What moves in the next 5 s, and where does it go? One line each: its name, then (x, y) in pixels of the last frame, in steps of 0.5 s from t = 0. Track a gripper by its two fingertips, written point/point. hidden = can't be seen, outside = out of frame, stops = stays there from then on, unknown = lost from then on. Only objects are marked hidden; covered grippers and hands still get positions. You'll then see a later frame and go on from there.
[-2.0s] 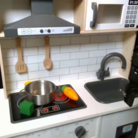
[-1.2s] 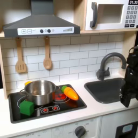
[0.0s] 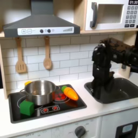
gripper: (96, 97)/(105, 91) (82, 96)/(91, 89) (78, 96)/(86, 89) (78, 96)/(86, 89) (78, 96)/(86, 89) (66, 96)/(73, 89) (54, 91)/(60, 84) (44, 92)/(49, 85) (36, 93)/(41, 86) (34, 94)/(38, 87) (35, 95)/(39, 89)

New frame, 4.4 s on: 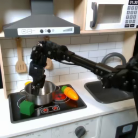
steel pot: (40, 93) (40, 93) (40, 93) (40, 93) (40, 93) (40, 93) (41, 92) (41, 92) (43, 93) (44, 93) (45, 93)
gripper: (34, 94)/(38, 87) (35, 94)/(38, 88) (35, 95)/(39, 89) (35, 99)/(39, 93) (33, 99)/(37, 93) (33, 98)/(36, 94) (34, 96)/(34, 96) (34, 97)/(34, 97) (36, 98)/(36, 98) (37, 99)/(37, 99) (37, 99)/(38, 99)

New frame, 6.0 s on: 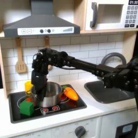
gripper: (40, 100)/(40, 100) (41, 101)/(41, 101) (42, 101)/(42, 101) (41, 103)/(43, 101) (38, 102)/(43, 96) (37, 98)/(41, 92) (35, 89)/(40, 82) (30, 90)/(34, 84) (26, 92)/(31, 85) (21, 99)/(26, 92) (19, 107)/(25, 98)

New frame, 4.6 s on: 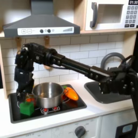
gripper: (20, 101)/(26, 93) (19, 108)/(25, 99) (21, 112)/(27, 104) (24, 107)/(29, 99) (23, 107)/(28, 99) (22, 109)/(27, 101) (22, 111)/(26, 103) (23, 110)/(28, 102) (23, 111)/(28, 103) (23, 111)/(26, 104) (22, 111)/(26, 103)

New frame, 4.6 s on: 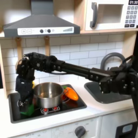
gripper: (22, 111)/(26, 103) (22, 110)/(26, 103) (21, 111)/(25, 103) (24, 110)/(29, 102) (27, 110)/(32, 102) (26, 109)/(30, 102) (24, 109)/(28, 102) (24, 109)/(27, 102) (23, 111)/(27, 104) (24, 110)/(26, 106) (24, 110)/(26, 106)

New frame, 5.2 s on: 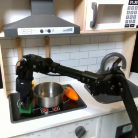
green cube: (26, 106) (25, 102) (25, 97) (25, 94) (27, 94) (29, 92) (30, 90) (32, 89) (37, 89) (42, 90) (47, 89)
gripper: (24, 107)/(26, 104) (23, 102)/(25, 99) (23, 99)/(25, 95) (23, 95)/(25, 91) (25, 96)/(27, 93) (26, 95)/(28, 92) (26, 89)/(28, 85) (30, 89)/(32, 85) (34, 89)/(37, 85) (39, 92)/(42, 88) (44, 92)/(48, 88)

